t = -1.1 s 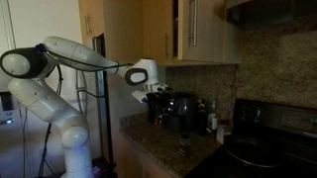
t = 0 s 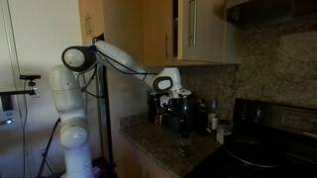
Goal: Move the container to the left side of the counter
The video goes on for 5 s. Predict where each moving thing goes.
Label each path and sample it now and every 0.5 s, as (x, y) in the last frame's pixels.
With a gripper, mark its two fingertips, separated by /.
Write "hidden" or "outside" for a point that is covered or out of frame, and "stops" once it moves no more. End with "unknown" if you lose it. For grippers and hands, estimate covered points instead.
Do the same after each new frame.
clear spice container with black lid: (185, 145) (185, 145) (185, 145) (182, 142) (170, 125) (156, 121) (142, 120) (135, 120) (136, 121) stops
black robot gripper: (184, 122)/(175, 119) (186, 130)/(179, 126) (188, 137)/(182, 133) (184, 134)/(180, 131) (171, 118)/(167, 116) (158, 115)/(154, 113) (145, 114)/(141, 113) (137, 115)/(132, 114) (139, 116)/(134, 116) (142, 116)/(137, 116) (142, 115)/(137, 115)

